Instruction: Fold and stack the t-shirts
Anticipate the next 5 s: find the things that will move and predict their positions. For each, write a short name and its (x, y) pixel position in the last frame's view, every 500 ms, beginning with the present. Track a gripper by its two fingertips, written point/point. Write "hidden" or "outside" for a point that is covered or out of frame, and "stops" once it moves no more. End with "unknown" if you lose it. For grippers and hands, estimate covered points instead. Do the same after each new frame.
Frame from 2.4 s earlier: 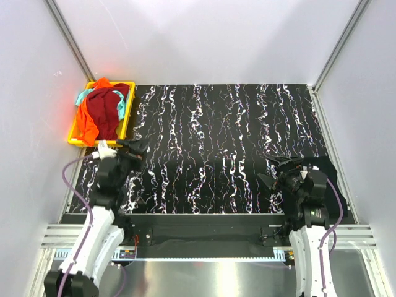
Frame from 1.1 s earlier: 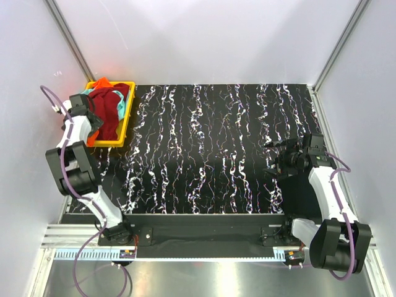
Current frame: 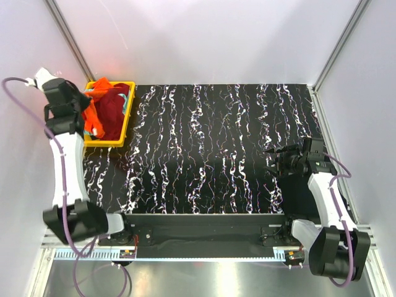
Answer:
orange t-shirt: (93, 108) (106, 80) (164, 149) (178, 168) (178, 168) (179, 150) (174, 133) (171, 176) (201, 170) (206, 163) (211, 155)
robot's left gripper: (83, 96)/(83, 96) (75, 12)/(75, 12) (181, 112)/(182, 112) (196, 137)/(196, 137) (196, 133)/(196, 133) (186, 123)/(186, 123) (128, 88)/(128, 88) (96, 107)/(96, 107) (184, 99)/(184, 99) (185, 82)/(185, 82) (174, 104)/(181, 103)
robot's right gripper: (264, 151)/(265, 166) (265, 149)/(266, 167) (241, 134)/(252, 147) (217, 188)/(230, 186) (208, 187)/(220, 181) (211, 180)/(211, 180) (227, 142)/(227, 142) (241, 129)/(241, 129) (264, 129)/(264, 129) (260, 119)/(260, 119) (270, 112)/(278, 112)

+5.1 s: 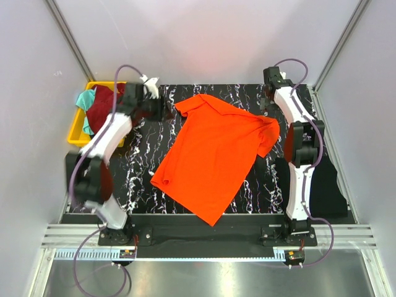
orange t-shirt: (212, 153) (212, 153) (212, 153) (212, 153) (212, 153) (209, 157) (203, 160) (200, 161) (200, 161) (200, 159) (200, 147)
robot's left gripper: (166, 117)/(174, 117) (164, 170)/(172, 171) (163, 173)/(171, 174) (162, 178)/(171, 178) (166, 178)/(166, 178) (145, 167)/(145, 167) (123, 163)/(130, 161) (134, 154)/(144, 152) (168, 166)/(177, 165) (167, 159)/(173, 158) (169, 134)/(174, 132)
robot's right gripper: (267, 110)/(282, 111) (249, 150)/(268, 156) (215, 194)/(229, 196) (214, 213)/(227, 215) (211, 220)/(219, 222) (214, 223)/(216, 223) (187, 232)/(193, 231) (209, 184)/(226, 186) (246, 132)/(259, 134) (229, 121)/(242, 121) (245, 132)/(258, 134)

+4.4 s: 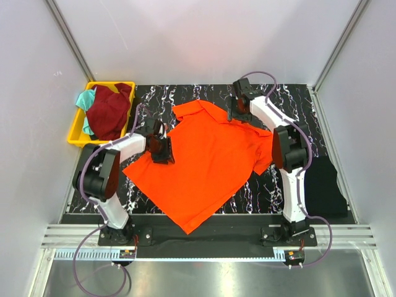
orange t-shirt: (200, 161) (200, 149) stops
robot's left gripper: (168, 163)/(174, 161) (169, 139)/(175, 137) (165, 139)/(173, 137) (164, 175)/(169, 176) (161, 167)/(169, 167) (144, 164)/(162, 160) (143, 177)/(158, 166) (154, 193)/(170, 186) (160, 197)/(178, 195) stops
robot's right gripper: (230, 121)/(243, 122) (239, 131)/(252, 132) (259, 131)/(278, 132) (261, 139)/(270, 139) (259, 143)/(279, 146) (249, 153)/(266, 161) (253, 172)/(259, 177) (251, 176)/(257, 182) (248, 167)/(253, 173) (248, 168)/(248, 168) (257, 172)/(257, 172)

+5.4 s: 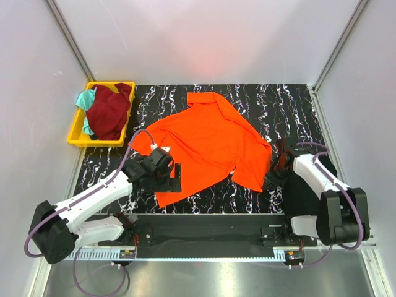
orange t-shirt: (203, 148) (203, 148) (203, 148) (203, 148) (203, 148) (203, 148) (203, 148) (203, 148) (203, 136) (204, 113) (207, 121)
robot's left gripper: (160, 190)/(180, 190) (160, 189)/(179, 189) (158, 189)/(178, 187) (161, 196)/(175, 195) (155, 201)/(166, 197) (158, 211)/(166, 201) (160, 211)/(164, 202) (158, 205)/(158, 205) (149, 150)/(149, 150) (120, 92)/(120, 92) (58, 82)/(58, 82)
robot's right gripper: (263, 188)/(263, 188) (258, 189)/(265, 193) (258, 189)/(263, 193) (261, 189)/(261, 189) (261, 187)/(261, 187) (260, 186)/(260, 186) (259, 185)/(259, 185) (259, 185)/(259, 185) (269, 146)/(269, 146) (307, 58)/(307, 58) (310, 48)/(310, 48)

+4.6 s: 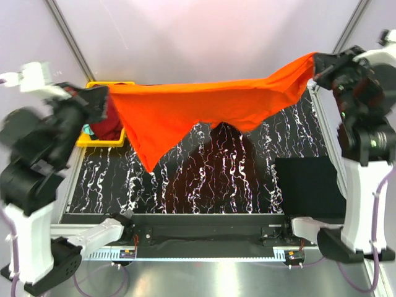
orange t-shirt: (204, 108) (208, 124) (212, 141) (226, 159) (223, 162) (217, 152) (216, 146) (216, 152) (216, 154) stops
robot's left gripper: (104, 86)/(104, 86) (67, 76)/(67, 76) (31, 124)/(31, 124) (63, 102)/(63, 102) (144, 115)/(144, 115) (143, 110)/(143, 110) (144, 113)/(144, 113) (146, 128)/(146, 128) (145, 137)/(145, 137) (145, 141)/(145, 141) (145, 143)/(145, 143)
robot's right gripper: (317, 53)/(317, 53) (305, 49)/(305, 49) (374, 71)/(374, 71) (359, 55)/(359, 55) (269, 80)/(269, 80) (253, 79)/(253, 79) (251, 83)/(251, 83) (259, 102)/(259, 102) (263, 119)/(263, 119) (268, 123)/(268, 123) (268, 125)/(268, 125)

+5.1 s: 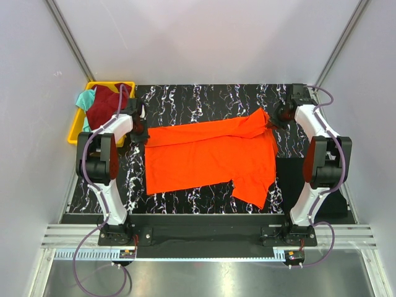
robot's left gripper: (144, 144)/(145, 143) (148, 136)/(156, 134) (158, 136)/(163, 135) (154, 138)/(159, 137) (152, 138)/(157, 137) (150, 136)/(156, 134) (148, 134)/(154, 132) (147, 139)/(157, 136) (160, 153)/(168, 151) (161, 154)/(169, 153) (162, 156)/(169, 155)
robot's right gripper: (267, 126)/(267, 126) (264, 111)/(276, 118) (258, 108)/(266, 114) (257, 106)/(263, 111) (266, 112)/(266, 112) (267, 110)/(267, 110) (269, 104)/(271, 105) (267, 112)/(277, 118) (247, 136)/(252, 138) (246, 135)/(249, 136) (246, 116)/(251, 118)

